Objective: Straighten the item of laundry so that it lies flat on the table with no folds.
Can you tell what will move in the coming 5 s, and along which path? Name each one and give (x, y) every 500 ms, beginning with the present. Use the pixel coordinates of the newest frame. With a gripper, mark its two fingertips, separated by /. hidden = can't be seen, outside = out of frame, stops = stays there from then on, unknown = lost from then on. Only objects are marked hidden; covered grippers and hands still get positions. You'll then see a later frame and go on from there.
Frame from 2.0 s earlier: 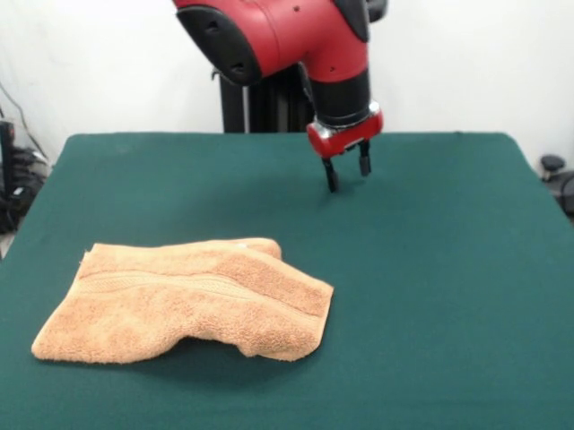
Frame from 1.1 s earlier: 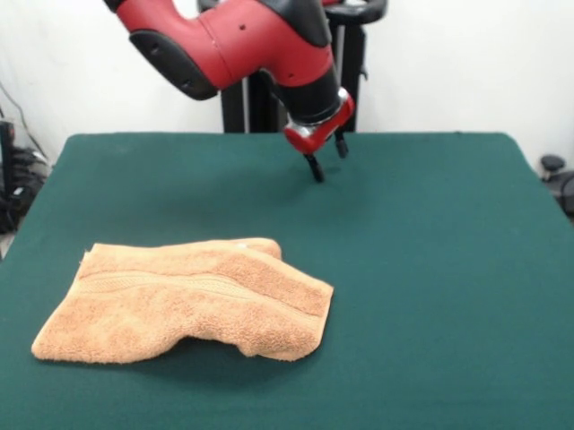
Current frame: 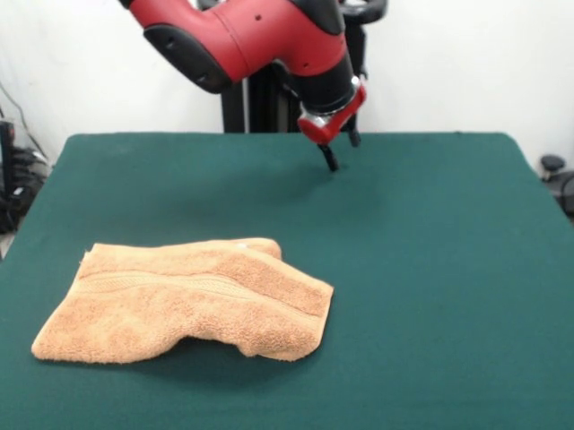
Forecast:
gripper: (360, 142)/(344, 160) (356, 138)/(340, 156) (353, 135)/(337, 153) (365, 140)/(349, 159) (380, 142)/(366, 161) (395, 139)/(382, 158) (397, 139)/(385, 158) (389, 140)/(377, 158) (381, 139)/(369, 156) (375, 144)/(364, 159) (369, 156)/(360, 169)

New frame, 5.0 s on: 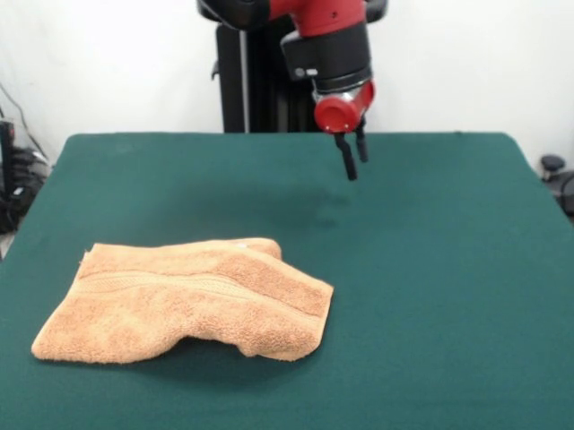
gripper: (369, 157)/(360, 171) (365, 160)/(359, 172) (358, 161)/(354, 173) (349, 172)/(340, 184) (347, 181)/(338, 194) (345, 187)/(335, 199) (331, 199)/(318, 212) (324, 208)/(310, 222) stops

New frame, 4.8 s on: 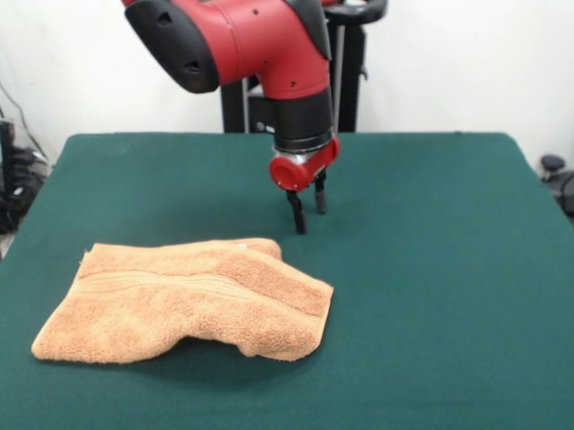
gripper: (325, 209)/(310, 223) (325, 209)/(310, 223) (325, 207)/(311, 222) (328, 199)/(312, 214) (335, 186)/(318, 202) (346, 190)/(329, 206) (334, 200)/(316, 215) (312, 212)/(294, 224) (303, 219)/(286, 230) (304, 232)/(291, 243) (314, 240)/(305, 252)

